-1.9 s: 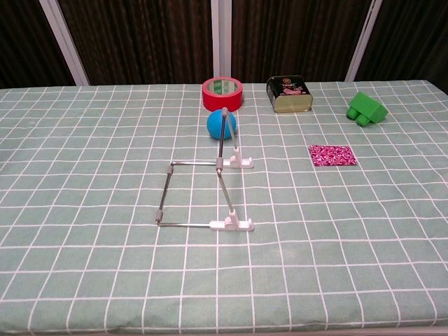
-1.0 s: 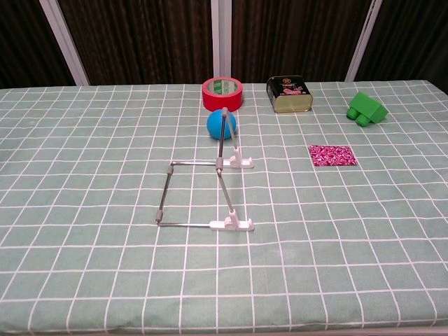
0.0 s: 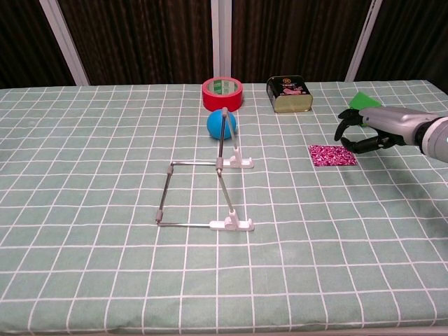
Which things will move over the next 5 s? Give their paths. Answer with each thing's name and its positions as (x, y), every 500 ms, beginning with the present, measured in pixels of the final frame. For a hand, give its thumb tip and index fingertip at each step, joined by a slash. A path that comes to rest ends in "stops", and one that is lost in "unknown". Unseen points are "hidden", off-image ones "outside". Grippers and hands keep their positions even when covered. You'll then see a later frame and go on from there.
pink patterned playing card: (333, 155) (332, 157) (342, 175) (348, 185) (348, 185) (354, 196) (355, 196) stops
pink patterned playing card: (333, 155) (332, 157) (339, 169) (339, 170) (339, 170) (339, 170) (341, 170) (351, 171) (373, 174) (386, 176) (386, 176)
right robot hand: (342, 139)/(336, 139) (328, 150)/(323, 150) (341, 171)/(332, 169) (352, 162)/(342, 160) (342, 176)/(333, 173) (351, 184)/(340, 181) (334, 171)/(325, 168) (339, 174)/(332, 169) (352, 162)/(346, 147) (351, 161)/(338, 134) (341, 167)/(328, 144)

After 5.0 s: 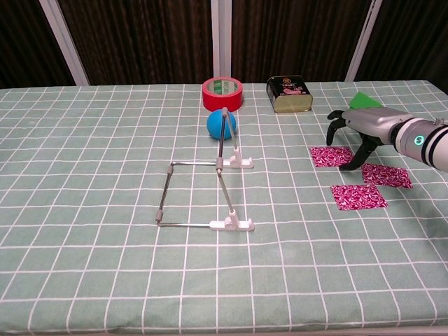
pink patterned playing card: (333, 156) (331, 156) (340, 156) (352, 179) (356, 192) (356, 193) (356, 195) stops
right robot hand: (341, 167)/(328, 144) (335, 168)/(326, 146) (347, 167)/(336, 144) (362, 189)/(351, 166) (365, 204)/(353, 179) (365, 205)/(351, 179) (370, 199)/(355, 171) (387, 186)/(375, 156) (393, 187)/(386, 161) stops

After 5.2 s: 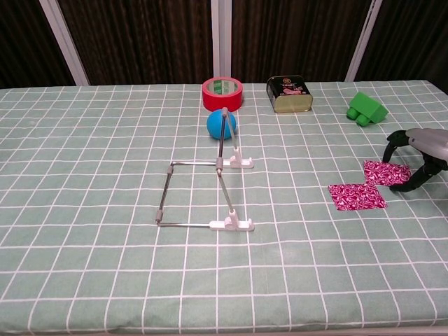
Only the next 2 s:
pink patterned playing card: (387, 173) (380, 160) (356, 190) (357, 193) (356, 196)
right robot hand: (391, 188)/(385, 162) (386, 174)/(375, 147) (366, 203)/(349, 176) (367, 207)/(351, 181) (367, 207)/(351, 182)

